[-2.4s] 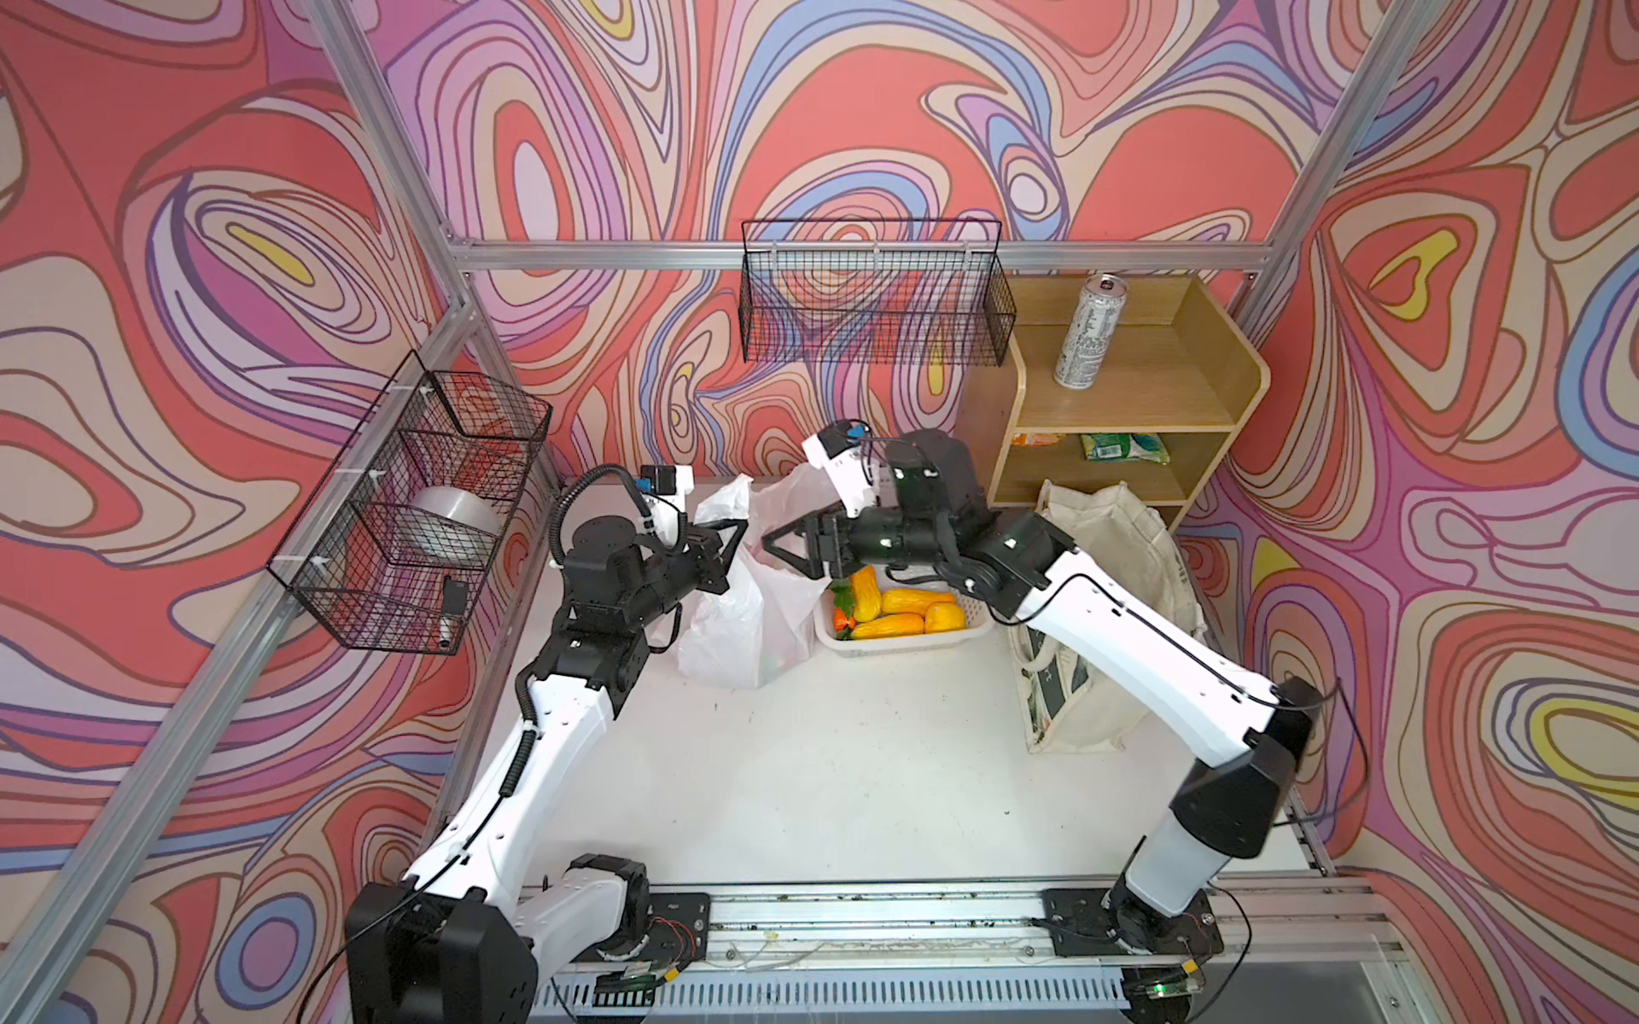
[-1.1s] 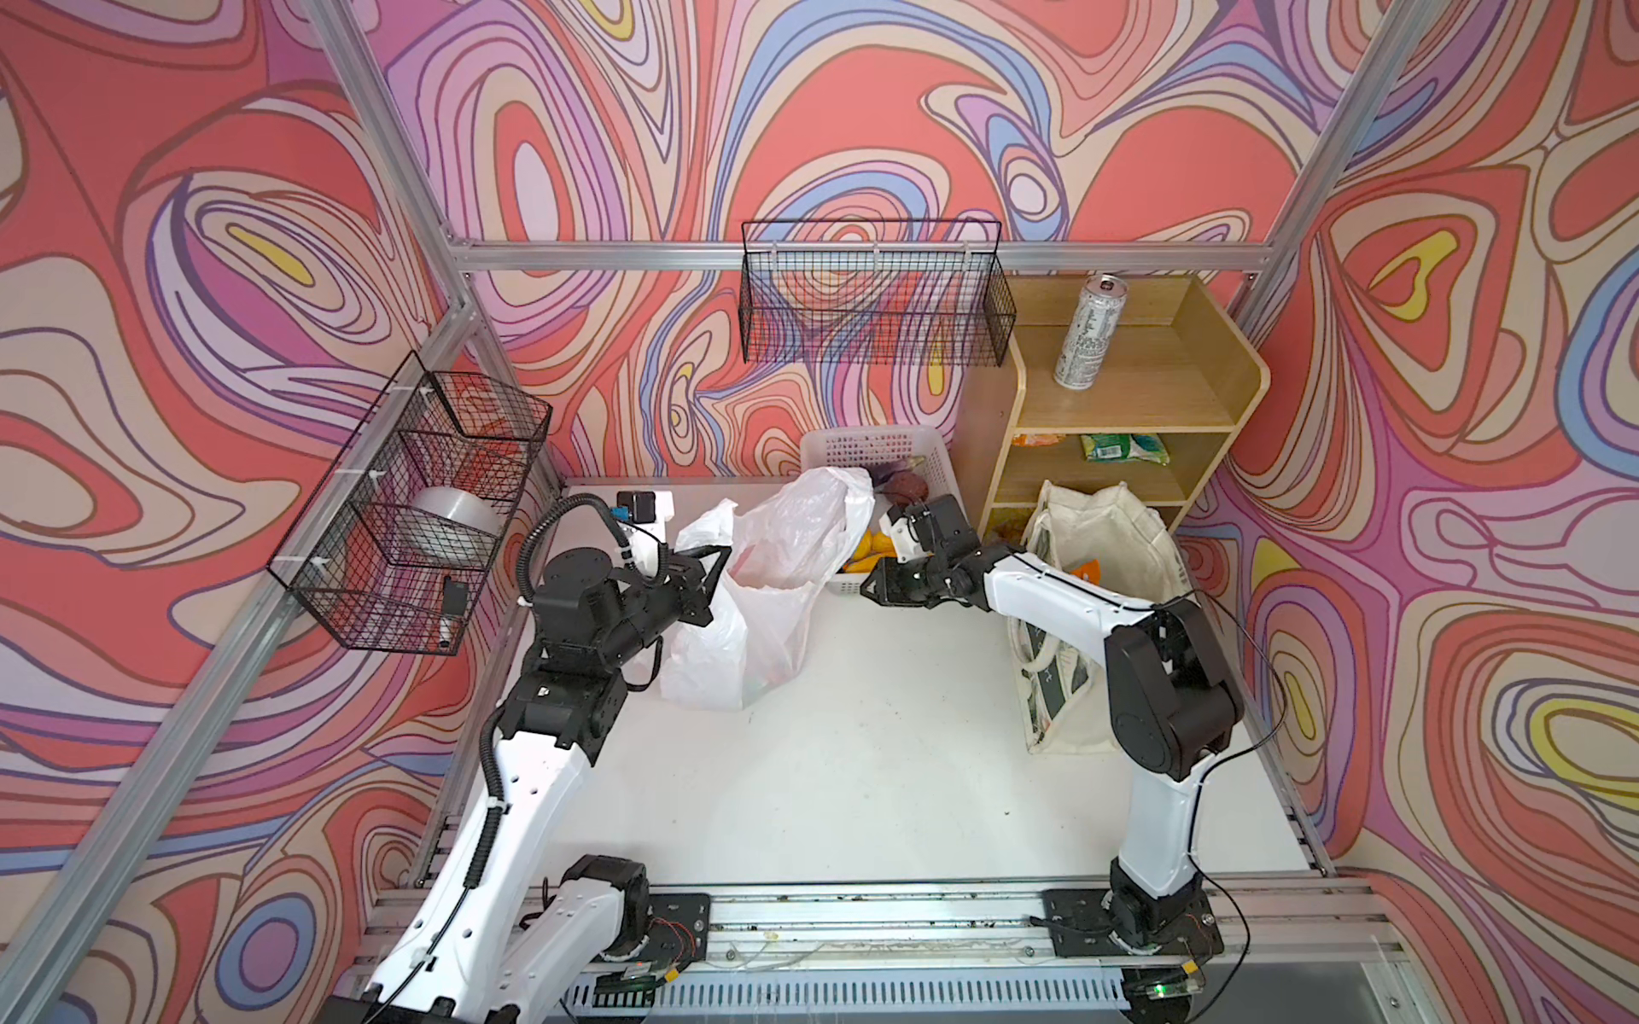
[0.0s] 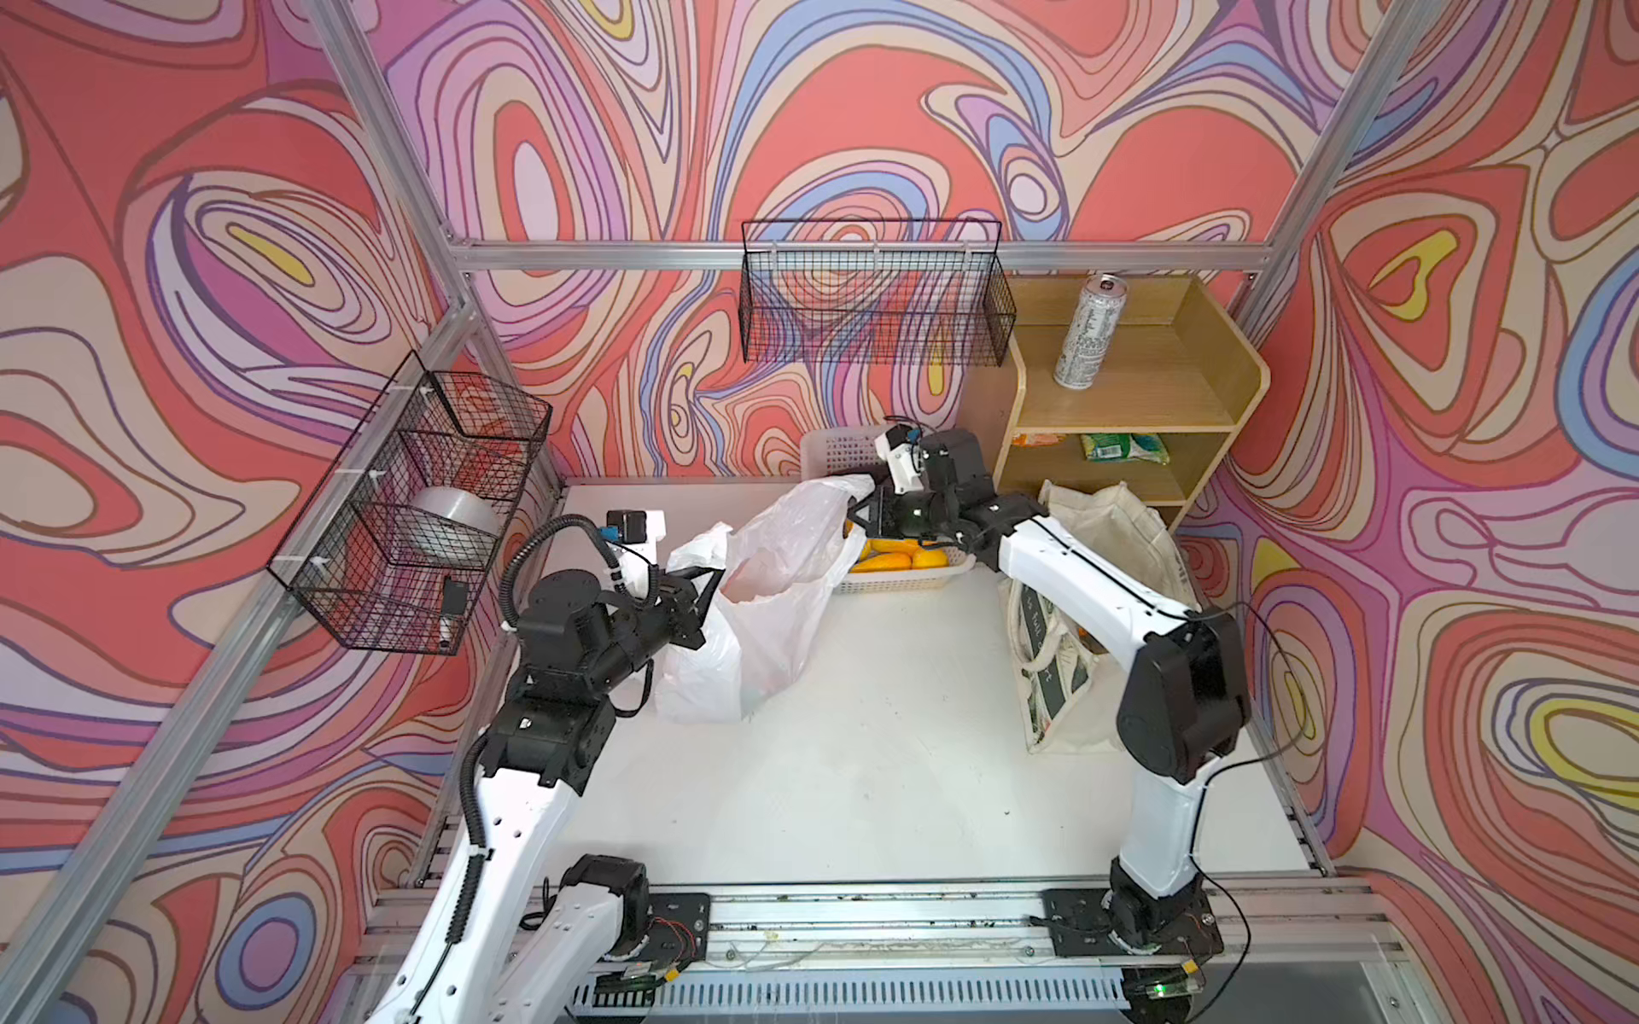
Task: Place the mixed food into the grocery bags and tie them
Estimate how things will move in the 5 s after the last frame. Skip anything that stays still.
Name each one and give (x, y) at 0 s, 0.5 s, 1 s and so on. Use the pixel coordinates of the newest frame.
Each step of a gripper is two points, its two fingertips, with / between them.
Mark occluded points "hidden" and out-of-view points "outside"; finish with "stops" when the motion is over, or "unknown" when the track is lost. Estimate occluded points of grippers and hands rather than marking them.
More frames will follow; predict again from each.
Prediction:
white plastic grocery bag: (758, 599) (853, 596) (843, 596) (853, 602) (863, 607) stops
robot's left gripper: (720, 564)/(721, 564) (739, 552)/(739, 552) (777, 545)/(778, 544) (800, 548)/(801, 548) (804, 546)/(805, 546) stops
robot's right gripper: (850, 511)/(851, 511) (916, 460)/(917, 460) (926, 505)/(926, 506) (925, 497)/(962, 496) (799, 491)/(836, 476) (768, 503)/(796, 489) (773, 478)/(785, 472) (784, 524)/(811, 514) (794, 522)/(824, 511) (774, 531)/(802, 522) (787, 508)/(788, 508)

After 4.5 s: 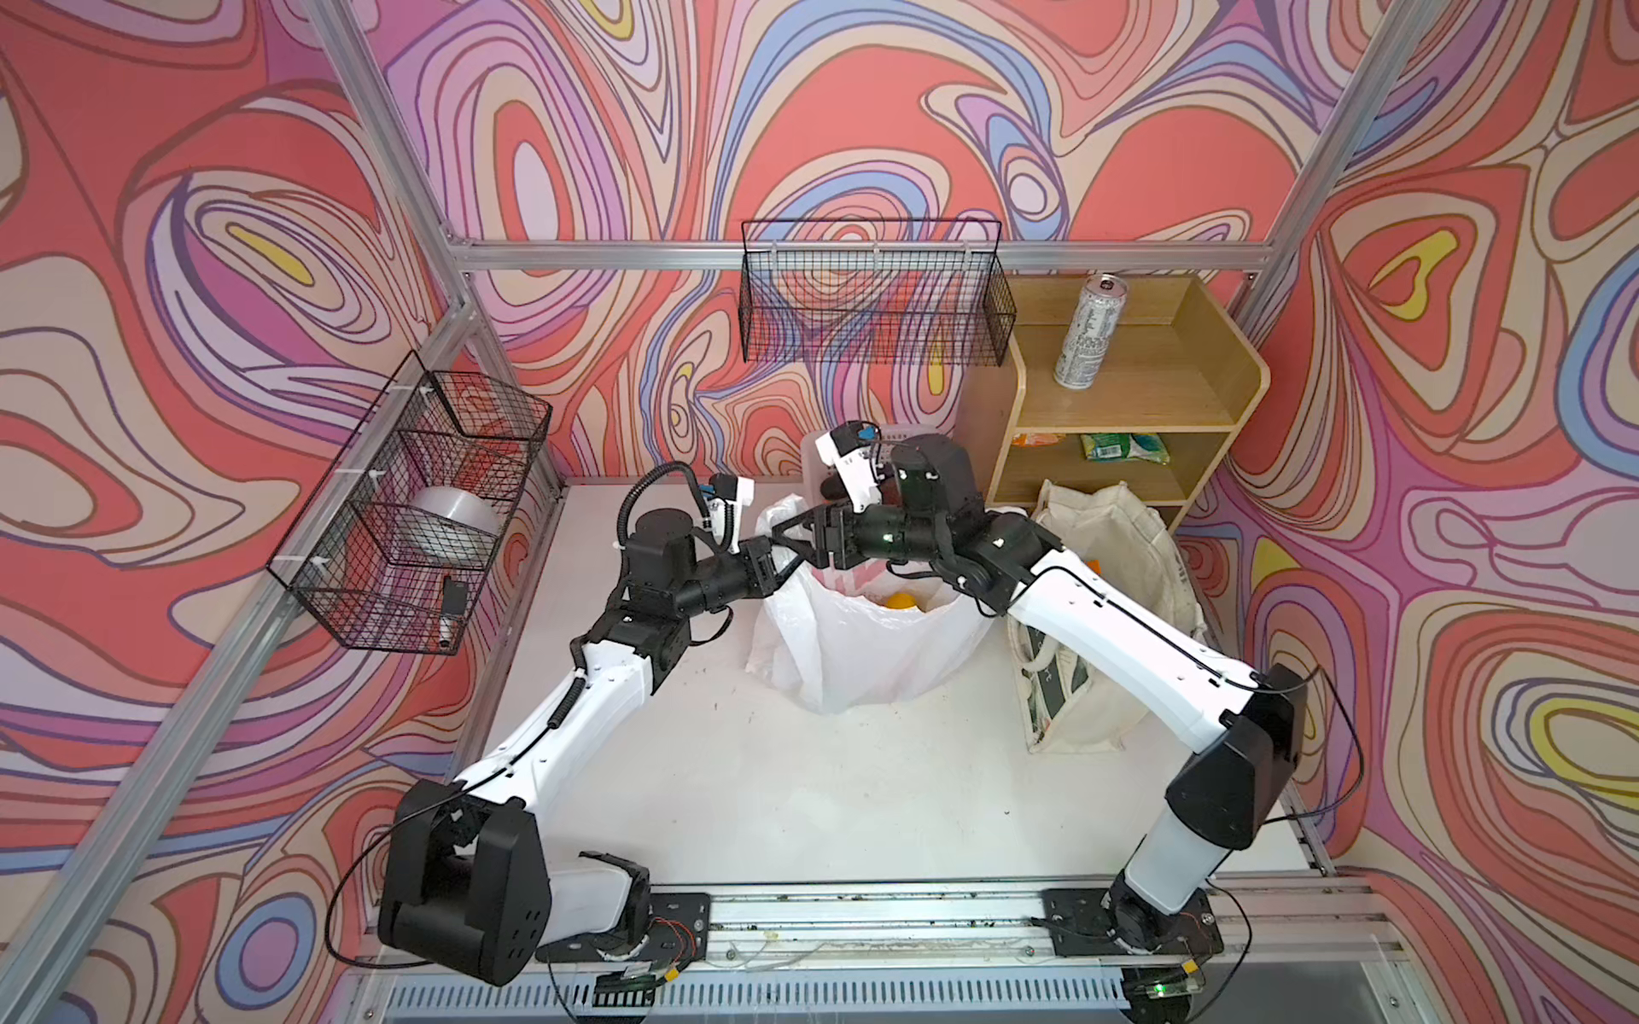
orange fruit: (899, 607) (881, 608) (863, 609) (858, 603) (856, 604) (853, 607) (855, 608) hidden (909, 632) stops
robot's left gripper: (810, 547)/(810, 547) (808, 546)/(817, 546) (768, 558)/(809, 580) (769, 509)/(816, 538) (745, 494)/(798, 534) (785, 486)/(823, 529) (827, 513)/(832, 519) (848, 528)/(848, 528) (861, 541)/(862, 541) stops
robot's right gripper: (774, 531)/(802, 522) (787, 508)/(788, 508) (800, 482)/(801, 481) (802, 484)/(803, 483) (803, 494)/(803, 494) (801, 500)/(802, 499) (813, 491)/(814, 491) (824, 465)/(825, 464) (842, 448)/(861, 441) (845, 435)/(875, 427) (815, 474)/(816, 474)

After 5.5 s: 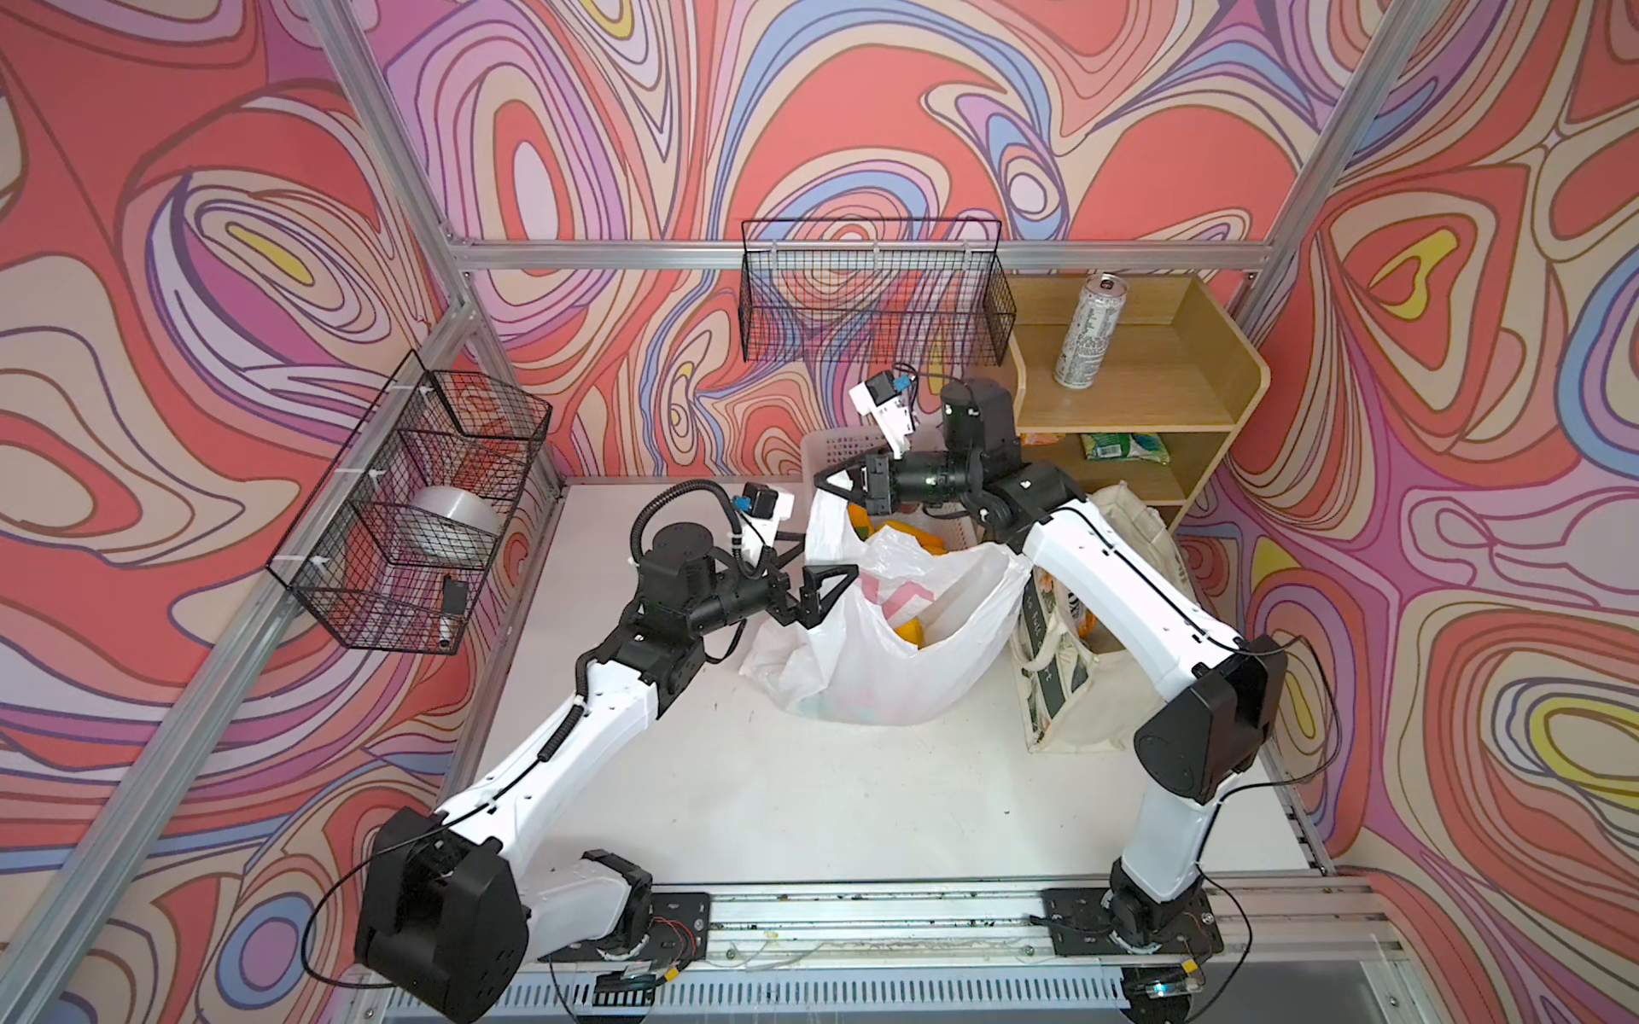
white plastic grocery bag: (886, 620) (890, 620) (894, 620) (885, 620) (880, 619) (875, 617) (873, 617) (878, 612) (882, 609) (881, 602) (873, 587)
robot's left gripper: (812, 540)/(856, 570) (805, 510)/(840, 544) (851, 523)/(869, 549) (863, 548)/(873, 560) (864, 554)/(865, 555) (838, 552)/(840, 552) (837, 557)/(838, 557) (839, 560)/(840, 560) (848, 558)/(849, 558) (835, 546)/(836, 546) (819, 531)/(820, 532)
robot's right gripper: (816, 480)/(817, 480) (817, 481)/(818, 481) (815, 482)/(816, 482) (821, 486)/(821, 485) (823, 486)/(825, 485) (935, 466)/(980, 462) (964, 556)/(1008, 555) (961, 519)/(963, 519) (937, 520)/(938, 520) (897, 516)/(937, 509) (963, 520)/(1014, 504)

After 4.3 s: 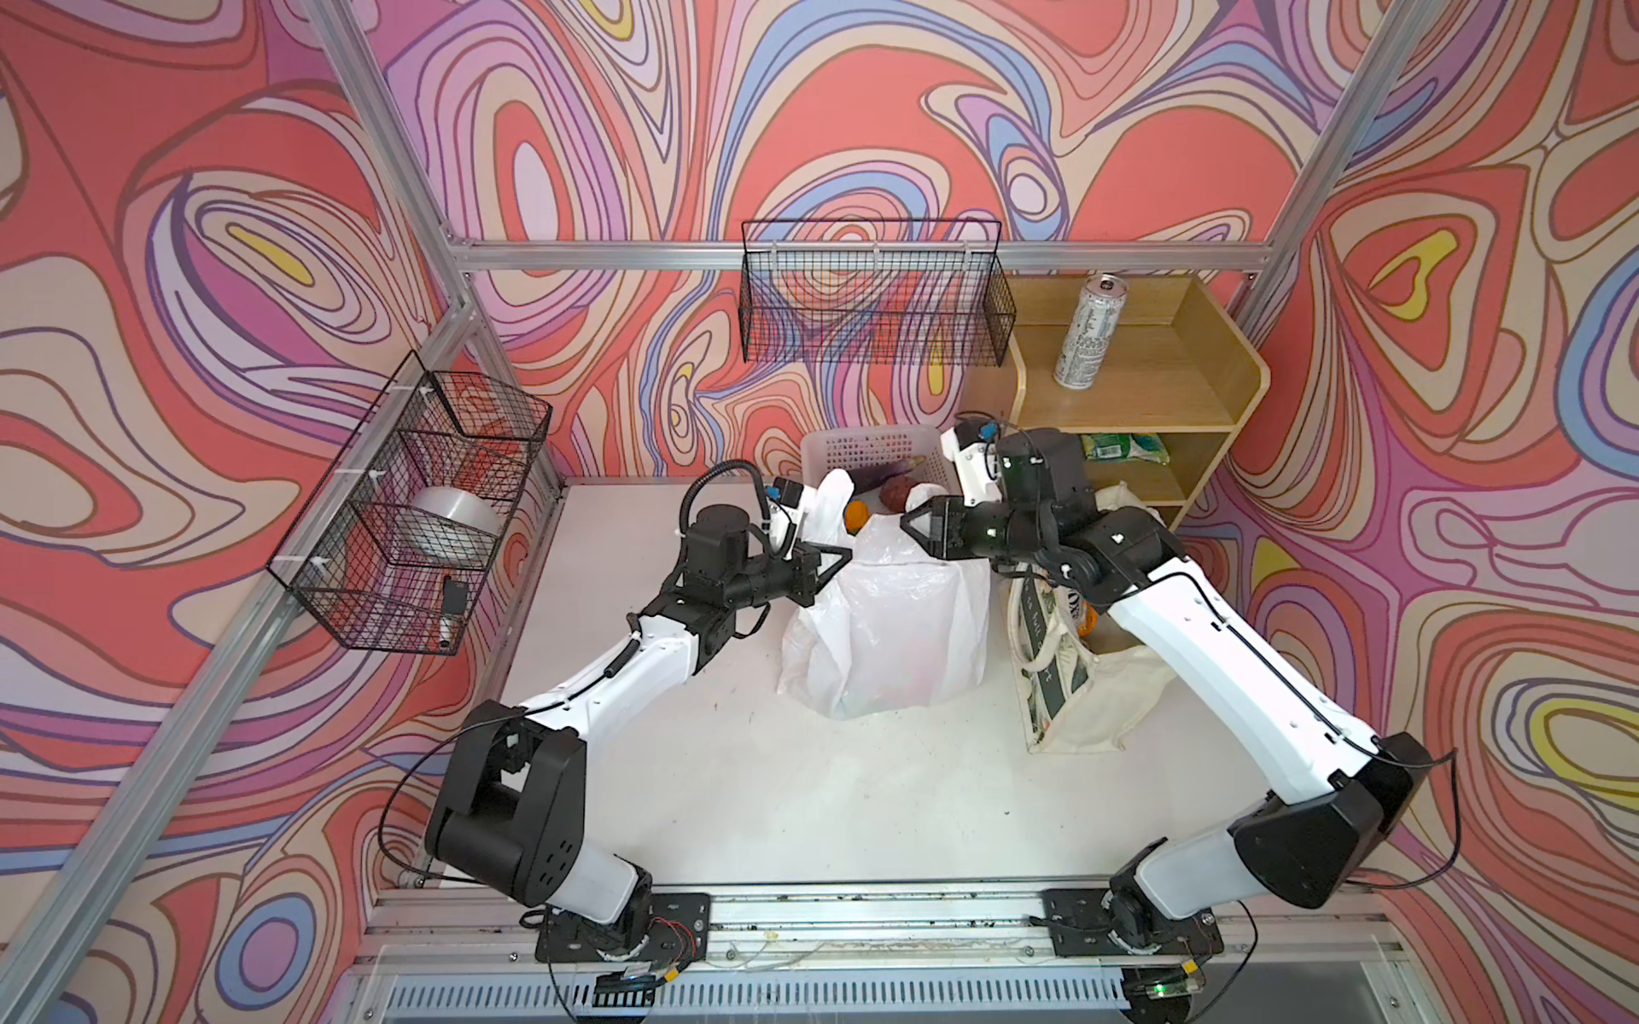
robot's left gripper: (849, 553)/(850, 553) (818, 529)/(819, 530) (820, 535)/(821, 535) (826, 533)/(827, 533) (837, 543)/(837, 543) (849, 548)/(849, 548) stops
robot's right gripper: (902, 521)/(921, 520) (955, 507)/(1004, 492) (979, 538)/(1022, 531) (943, 536)/(974, 529) (911, 521)/(935, 515) (885, 528)/(910, 518) (880, 536)/(905, 524) (918, 523)/(940, 512) (919, 535)/(936, 523) (900, 538)/(923, 528) (869, 533)/(870, 533)

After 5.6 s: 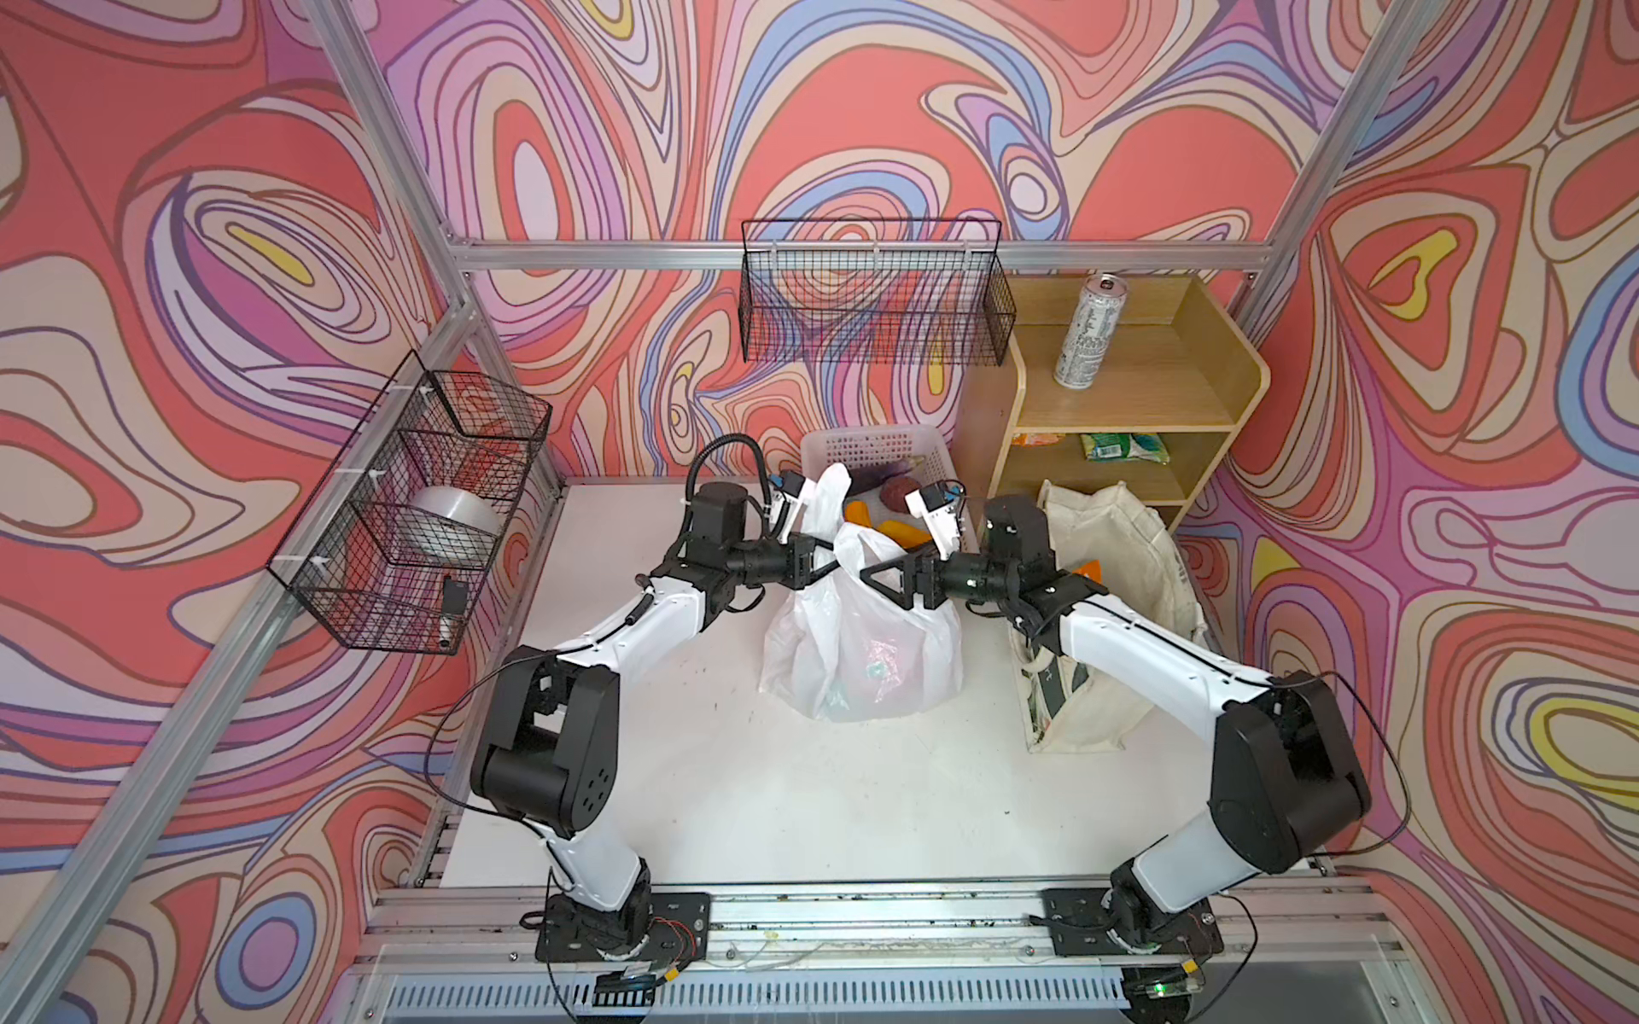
robot's right gripper: (862, 575)/(886, 561) (874, 577)/(903, 556) (910, 556)/(948, 528) (910, 598)/(957, 569) (917, 579)/(960, 558) (893, 561)/(920, 548) (872, 544)/(873, 544) (860, 562)/(860, 561) (857, 553)/(857, 552) (852, 561)/(853, 560) (851, 570)/(851, 569)

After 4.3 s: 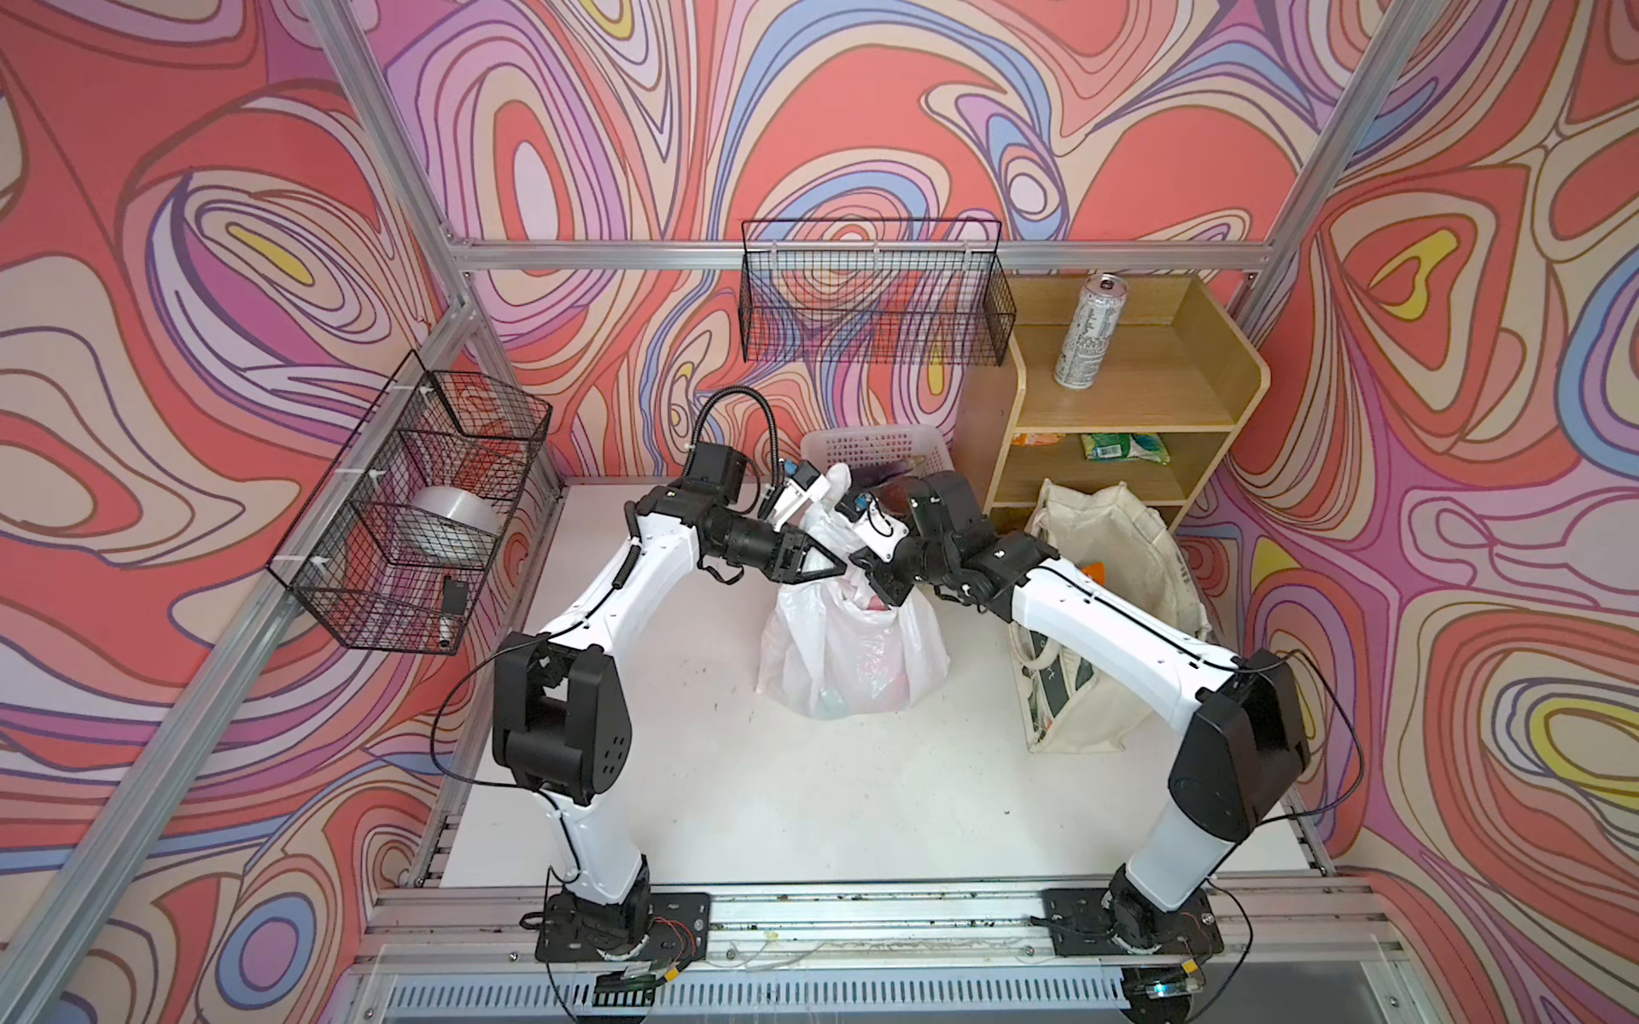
robot's left gripper: (840, 565)/(846, 570) (840, 561)/(848, 567) (830, 534)/(834, 537) (839, 549)/(840, 549) (827, 541)/(828, 542) stops
robot's right gripper: (852, 559)/(852, 558) (850, 566)/(851, 565) (852, 574)/(853, 573) (868, 545)/(872, 542) (883, 565)/(922, 543) (826, 631)/(883, 607) (816, 625)/(881, 605) (802, 620)/(866, 597) (764, 633)/(824, 599) (874, 532)/(937, 506) (850, 465)/(883, 463)

